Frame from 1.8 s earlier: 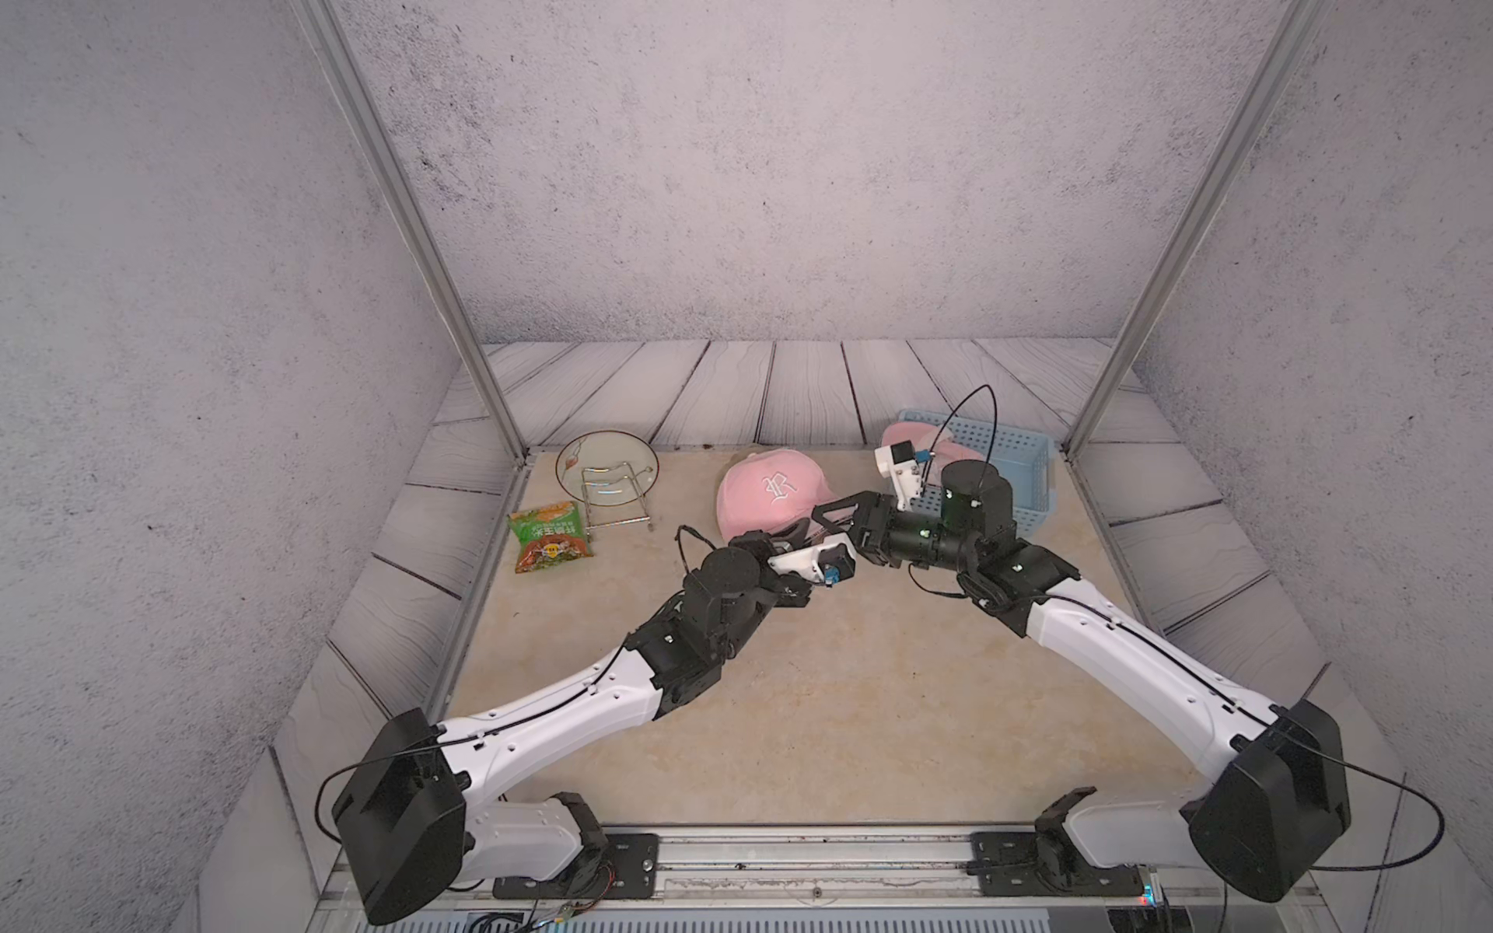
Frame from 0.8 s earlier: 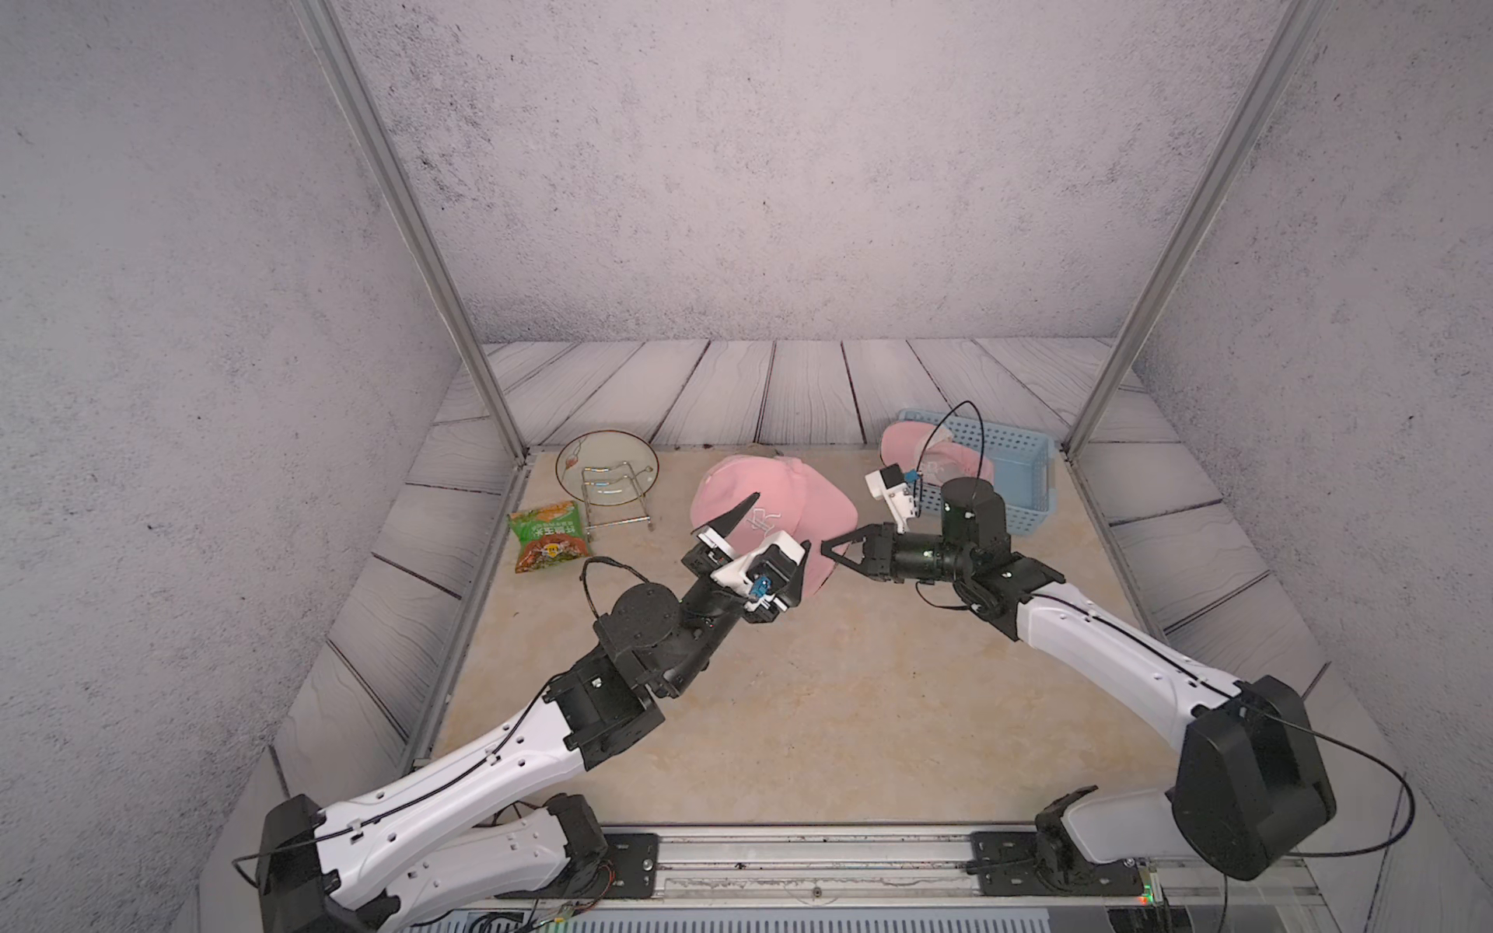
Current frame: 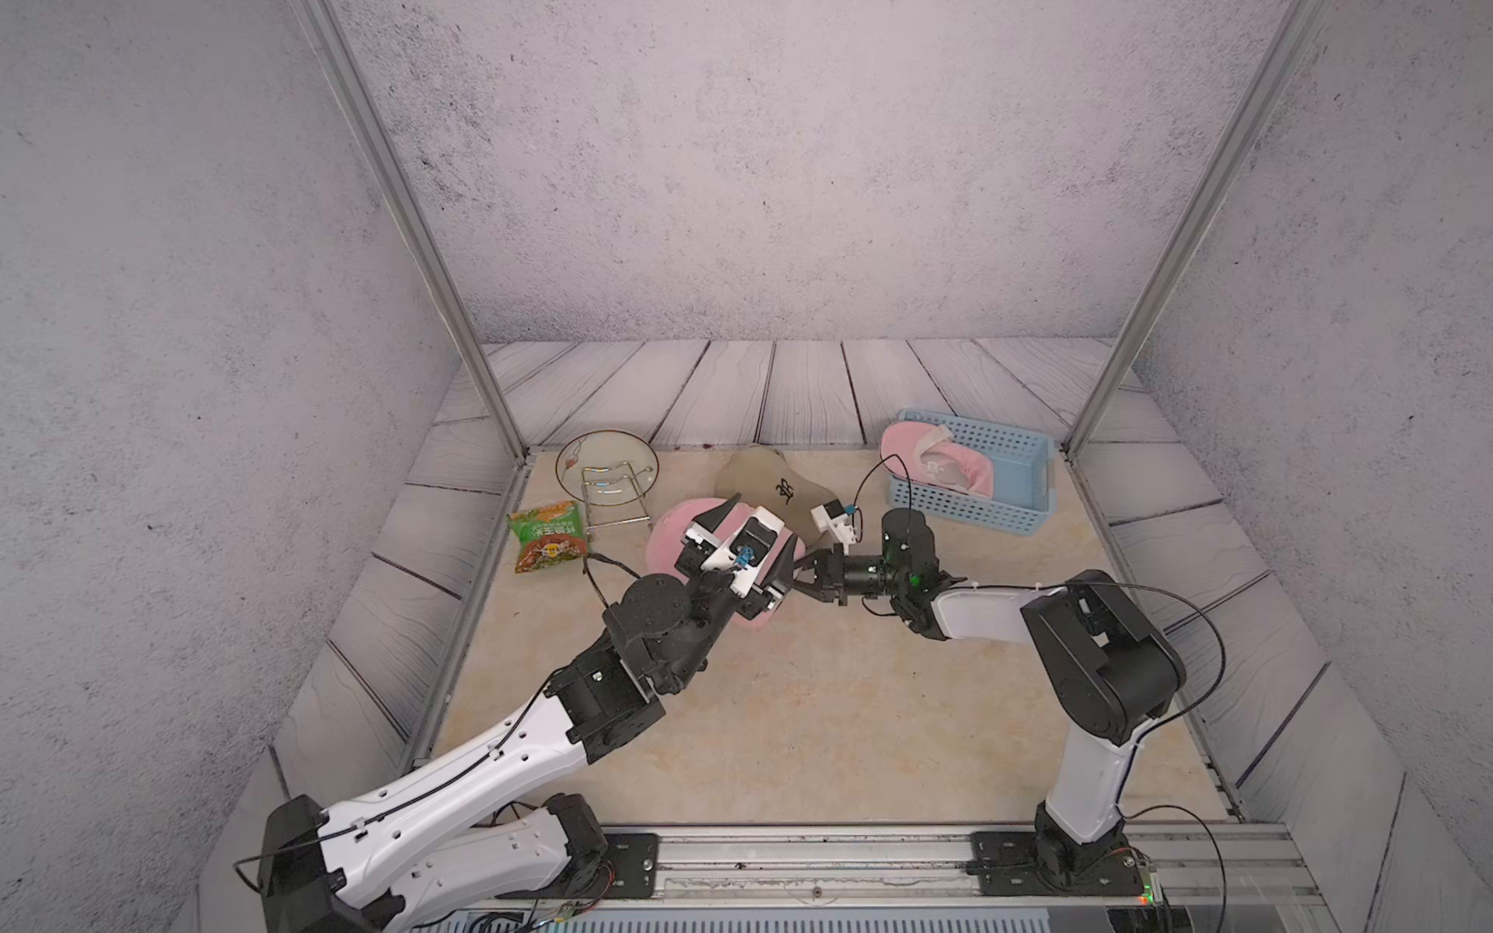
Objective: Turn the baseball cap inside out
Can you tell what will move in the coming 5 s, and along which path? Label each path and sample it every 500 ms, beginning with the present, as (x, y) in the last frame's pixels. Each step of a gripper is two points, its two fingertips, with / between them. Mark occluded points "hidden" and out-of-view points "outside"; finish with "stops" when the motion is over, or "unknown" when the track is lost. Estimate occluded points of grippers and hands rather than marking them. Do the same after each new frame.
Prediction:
pink baseball cap: (723, 560) (730, 574) (742, 579) stops
pink baseball cap: (936, 460) (936, 460) (936, 460) (936, 460) (936, 460) (936, 460) (936, 460) (942, 462) (952, 466) (956, 448) (948, 408)
robot's left gripper: (738, 498)/(792, 536) (739, 500)/(792, 538) (740, 500)/(793, 538) (741, 501)/(793, 539) (698, 492)/(753, 515) (644, 513)/(691, 508) stops
robot's right gripper: (775, 576)/(776, 577) (775, 590)/(776, 591) (786, 591)/(797, 600) (813, 588)/(842, 593) (886, 522)/(923, 525) (929, 449)/(964, 452) (911, 465)/(940, 452) (900, 482)/(922, 463) (912, 470)/(915, 467) (930, 451)/(933, 449) (946, 388)/(950, 386)

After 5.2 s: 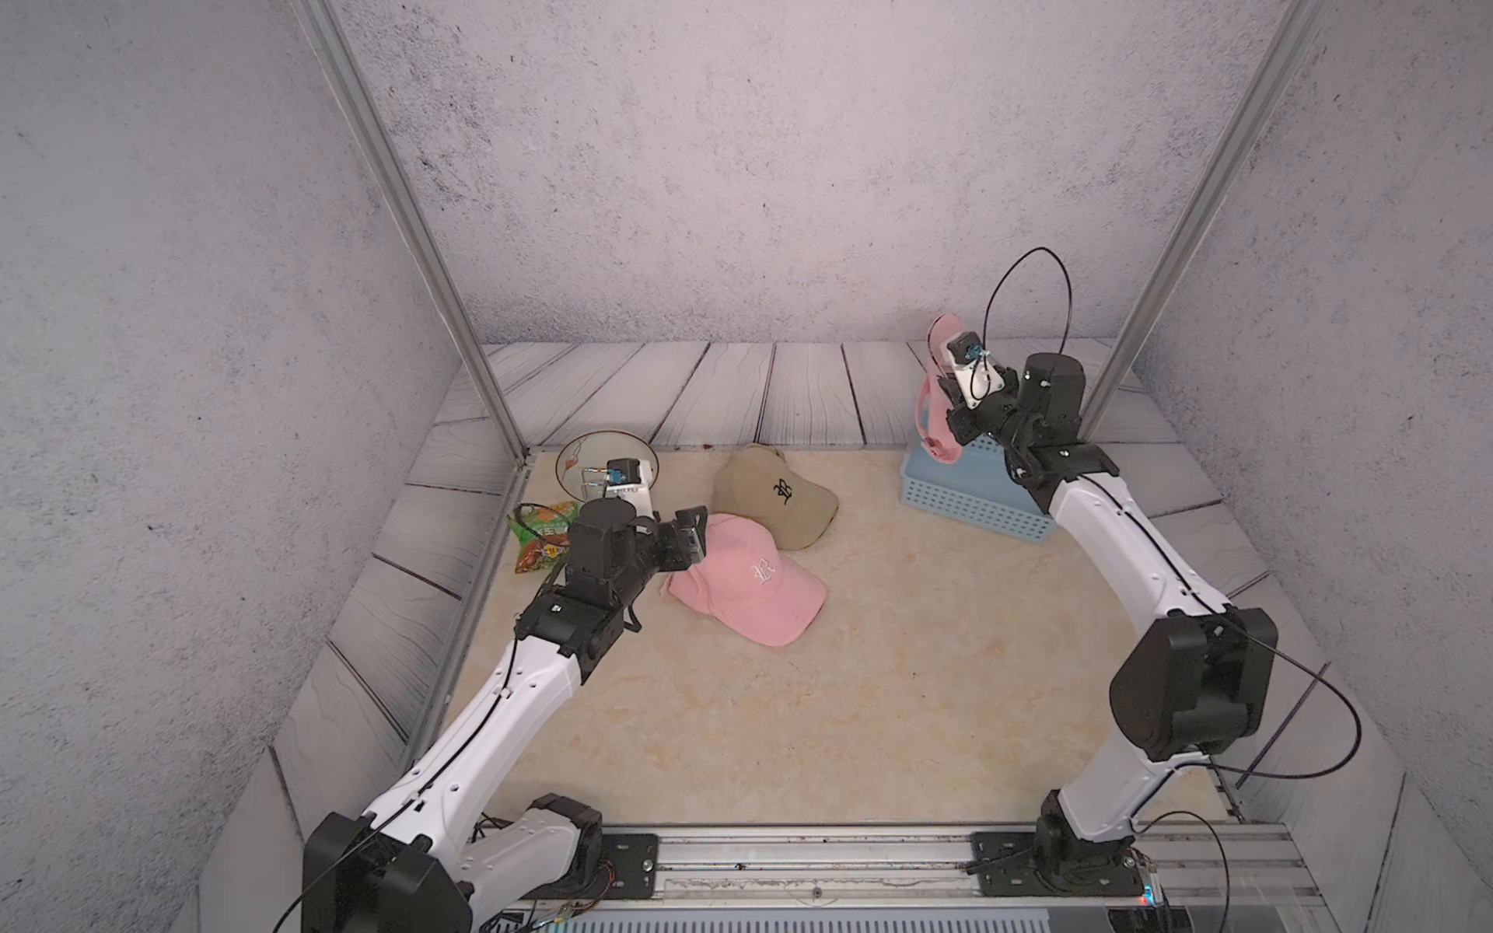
pink baseball cap: (942, 387) (880, 511) (869, 612) (865, 652) (882, 638) (864, 581) (835, 540) (836, 536) (839, 540) (836, 539) (830, 549)
robot's left gripper: (658, 515)/(704, 511) (717, 487)/(755, 509) (825, 474)/(833, 535) (863, 538)/(849, 592) (861, 597)/(860, 600) (832, 539)/(834, 542) (793, 516)/(796, 517) (796, 515)/(798, 516) (803, 521)/(806, 522) (803, 515)/(805, 516) (774, 518)/(776, 518)
robot's right gripper: (937, 381)/(941, 378) (905, 469)/(907, 467) (892, 554)/(893, 553) (878, 592)/(879, 590) (879, 585)/(881, 583) (911, 557)/(938, 532) (865, 577)/(882, 567) (862, 563)/(885, 559) (862, 555)/(887, 550) (855, 563)/(870, 559) (882, 560)/(886, 559)

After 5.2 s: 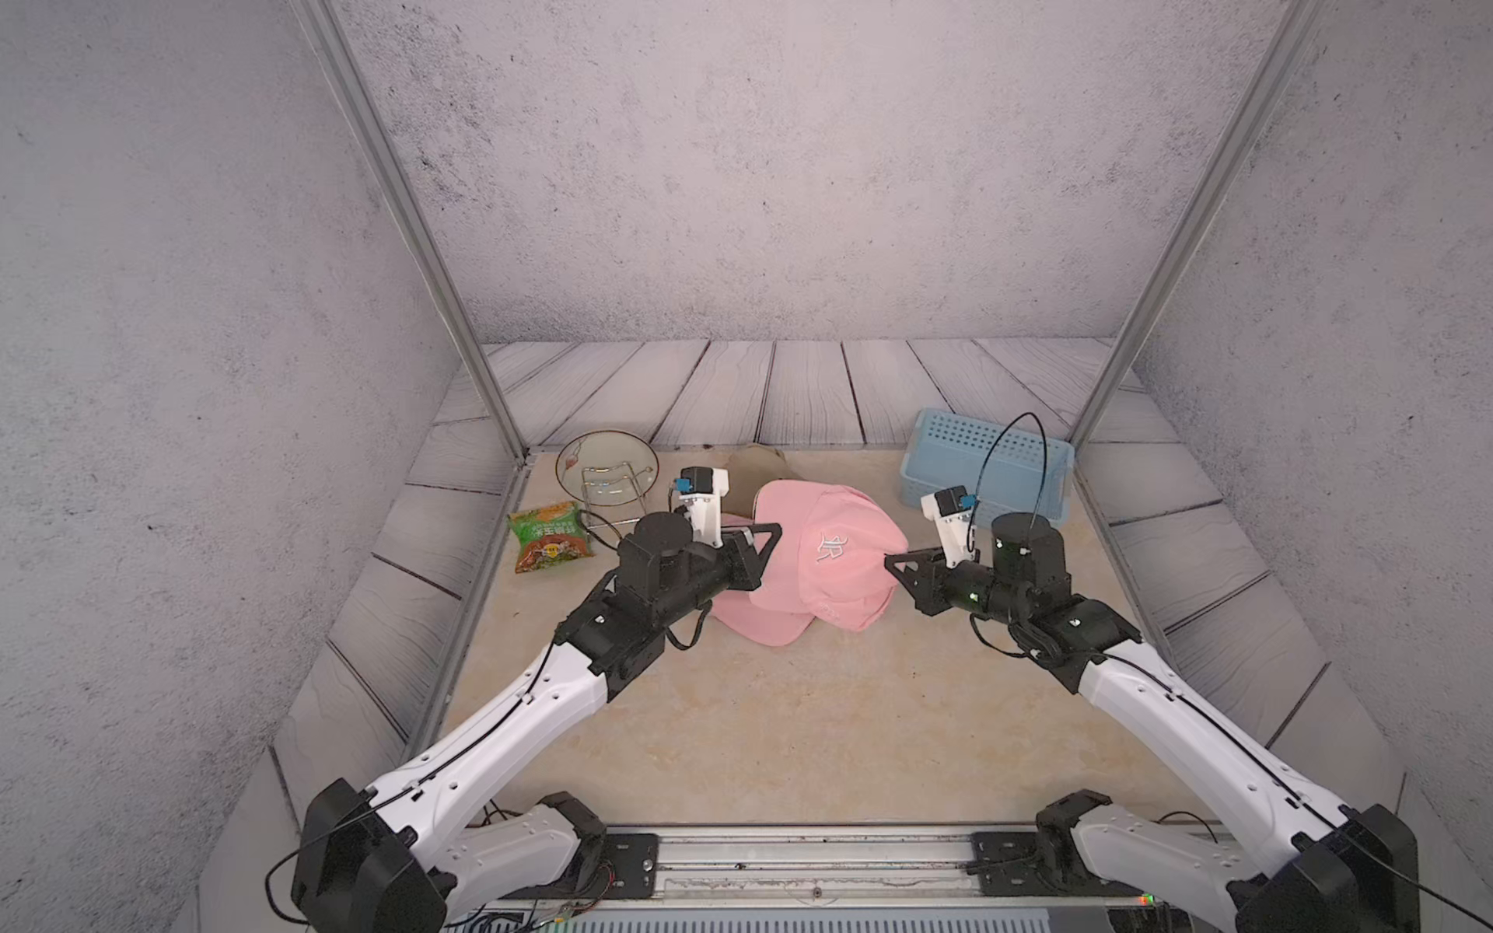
pink baseball cap: (828, 553) (833, 555) (827, 536) (822, 517) (823, 525) (825, 540) (834, 566) (833, 600) (823, 596) (803, 583) (797, 579)
robot's left gripper: (771, 527)/(774, 527) (780, 528)/(782, 528) (760, 489)/(762, 486) (765, 495)/(766, 492) (775, 500)/(775, 496) (774, 506)/(798, 475) (758, 475)/(811, 520) (787, 520)/(816, 575) (803, 555)/(804, 558) (774, 537)/(776, 540) (769, 534)/(771, 538)
robot's right gripper: (891, 559)/(896, 558) (896, 563)/(909, 560) (882, 593)/(908, 565) (836, 597)/(865, 555) (843, 564)/(871, 536) (869, 548)/(871, 546) (879, 566)/(881, 563) (869, 592)/(871, 590) (870, 587)/(871, 585) (852, 612)/(863, 590) (842, 632)/(848, 610)

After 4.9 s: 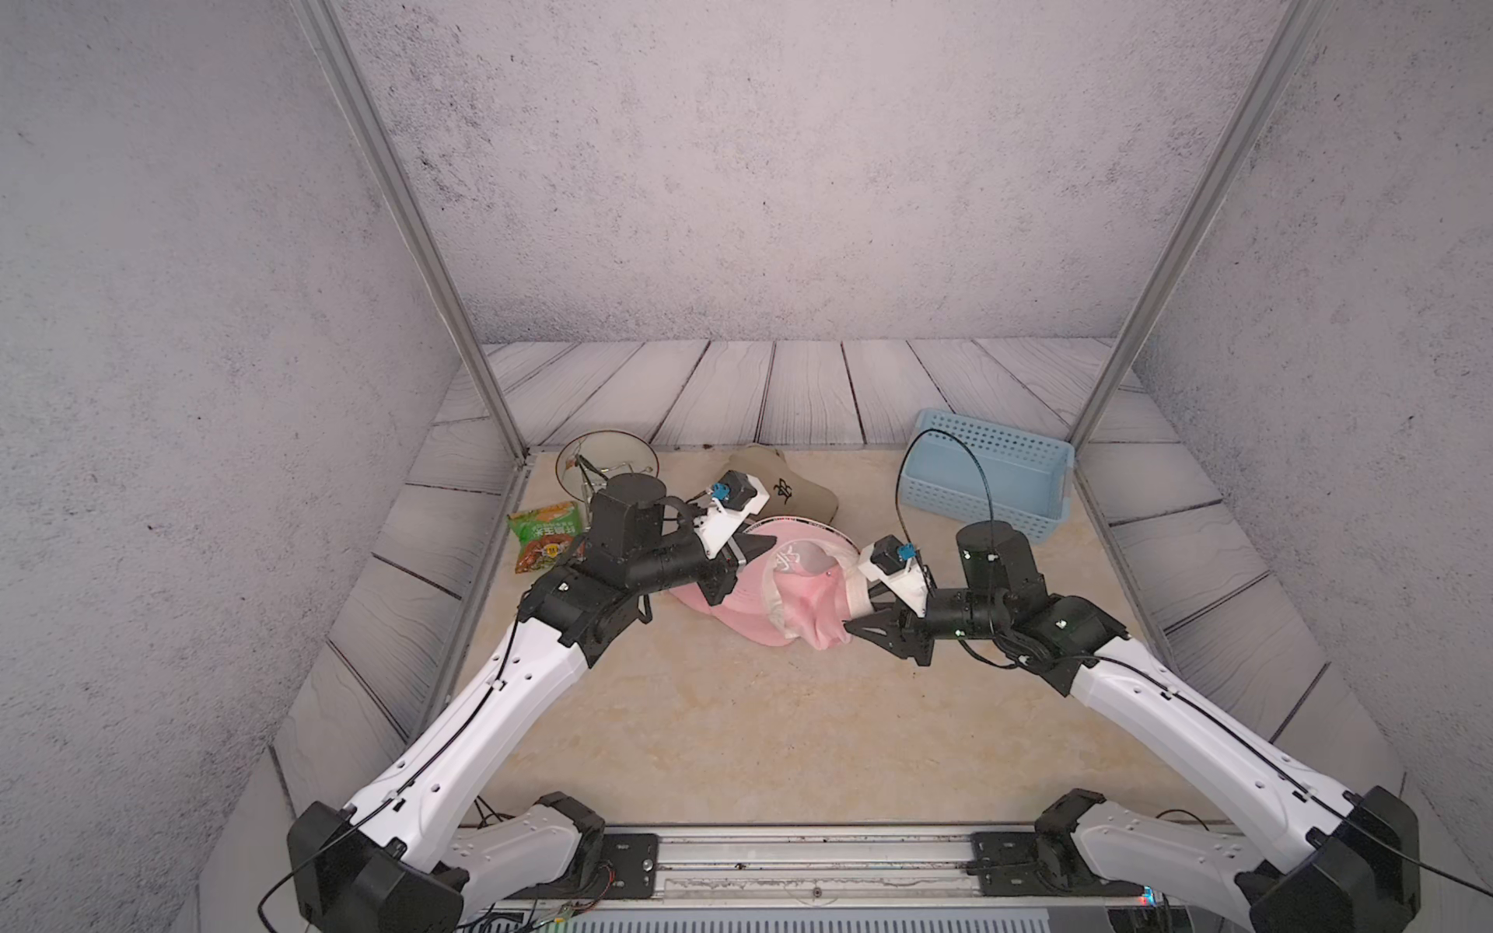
pink baseball cap: (798, 581) (795, 571) (813, 565) (818, 543) (816, 522) (822, 520) (825, 529) (829, 538) (838, 549) (858, 562) (867, 566)
robot's left gripper: (770, 535)/(772, 538) (769, 530)/(772, 533) (768, 532)/(771, 535) (767, 512)/(769, 512) (754, 506)/(757, 505) (759, 505)/(762, 504) (774, 509)/(777, 509) (782, 499)/(785, 501) (791, 513)/(794, 515) (829, 531)/(831, 532) (843, 527)/(844, 528)
robot's right gripper: (844, 629)/(851, 607) (844, 615)/(846, 612) (909, 545)/(911, 544) (915, 560)/(945, 553) (879, 601)/(905, 571) (858, 605)/(880, 568) (849, 595)/(855, 580) (838, 627)/(841, 615) (851, 614)/(868, 577) (854, 560)/(854, 559) (872, 539)/(872, 539)

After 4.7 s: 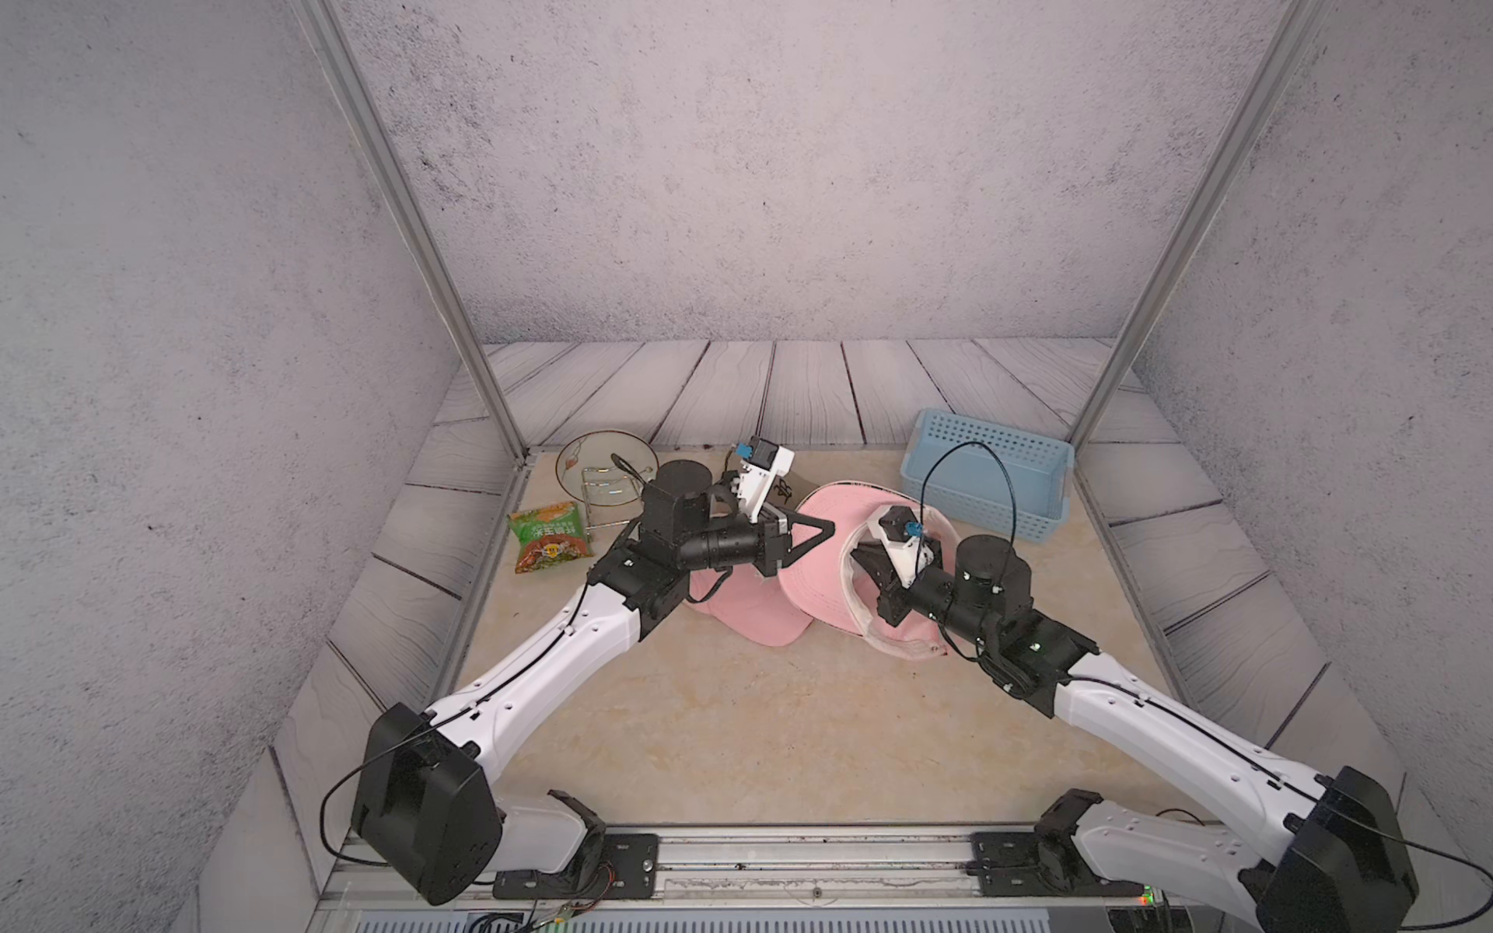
pink baseball cap: (865, 567) (868, 565) (869, 565) (865, 566) (861, 562) (853, 564) (854, 579) (859, 589) (857, 585) (839, 542) (850, 513)
robot's left gripper: (832, 528)/(834, 529) (842, 528)/(844, 528) (825, 524)/(827, 525) (828, 529)/(830, 529) (823, 523)/(825, 524) (811, 528)/(813, 529) (815, 539)/(818, 540) (821, 549)/(822, 550) (822, 545)/(824, 546) (806, 501)/(808, 503) (821, 496)/(824, 499)
robot's right gripper: (854, 548)/(855, 548) (885, 537)/(885, 536) (925, 546)/(931, 545) (867, 563)/(871, 560) (843, 582)/(846, 579) (875, 588)/(879, 586) (888, 573)/(902, 565) (870, 564)/(888, 554) (902, 555)/(926, 549) (862, 541)/(893, 531) (840, 505)/(862, 508)

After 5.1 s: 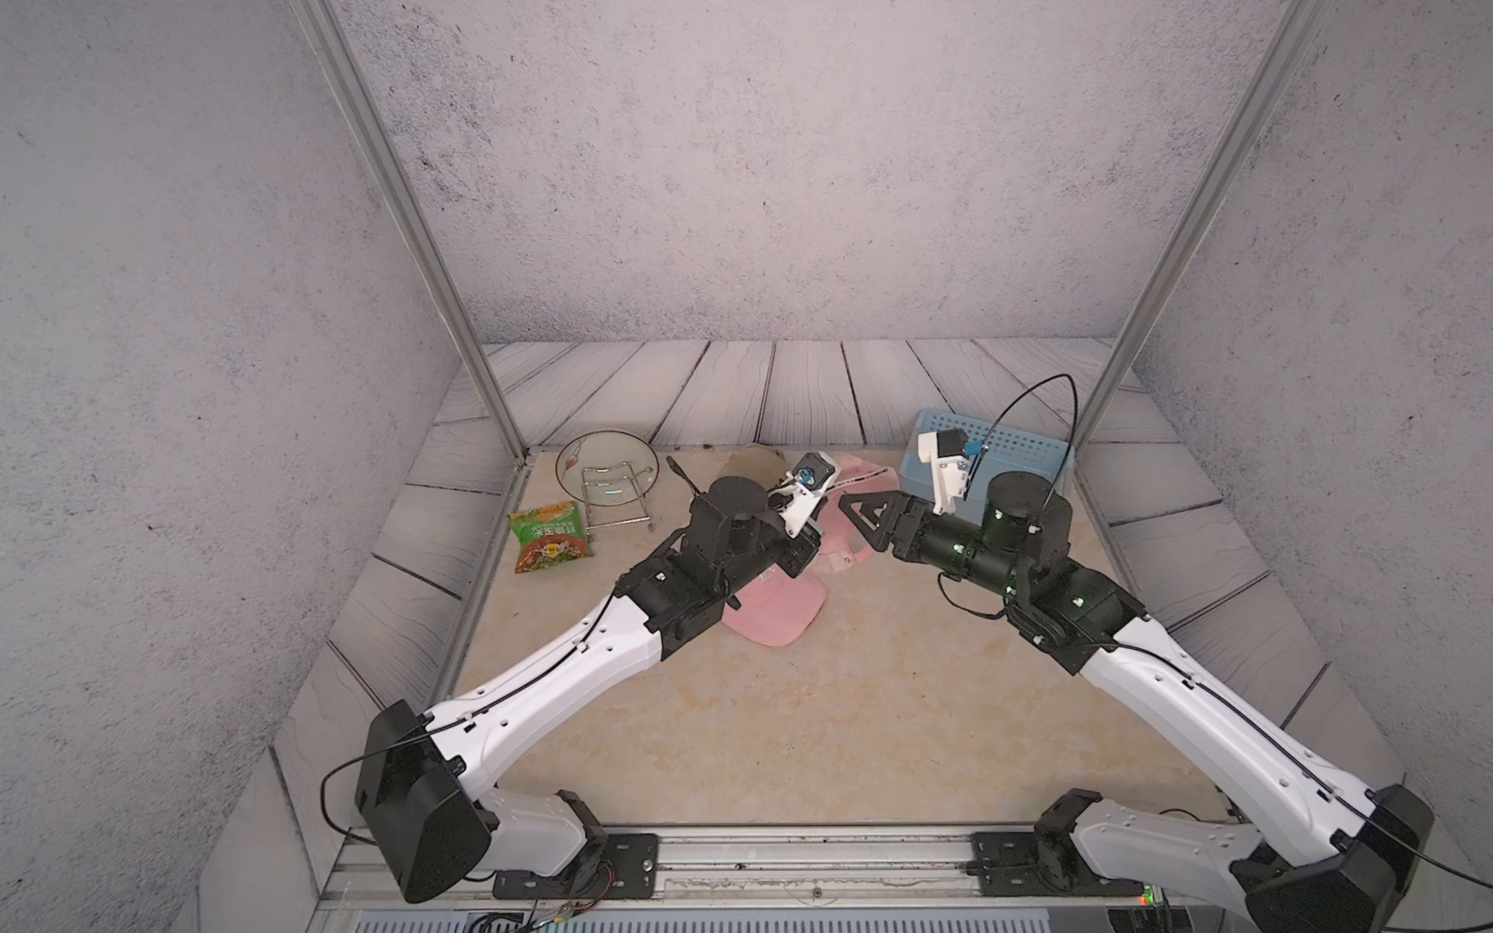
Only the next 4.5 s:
pink baseball cap: (854, 508) (845, 494) (824, 504) (783, 551) (743, 597) (711, 640) (691, 678) (688, 690) (696, 686) (703, 682)
robot's left gripper: (821, 498)/(824, 501) (834, 507)/(837, 511) (838, 509)/(842, 514) (782, 493)/(819, 530) (688, 494)/(739, 516) (675, 498)/(725, 516) stops
robot's right gripper: (841, 500)/(862, 506) (845, 490)/(861, 503) (851, 501)/(854, 504) (856, 525)/(857, 525) (795, 605)/(796, 605) (741, 667)/(741, 667) (726, 698)/(726, 698) (732, 709)/(735, 709) (741, 709)/(755, 707) (764, 691)/(794, 679)

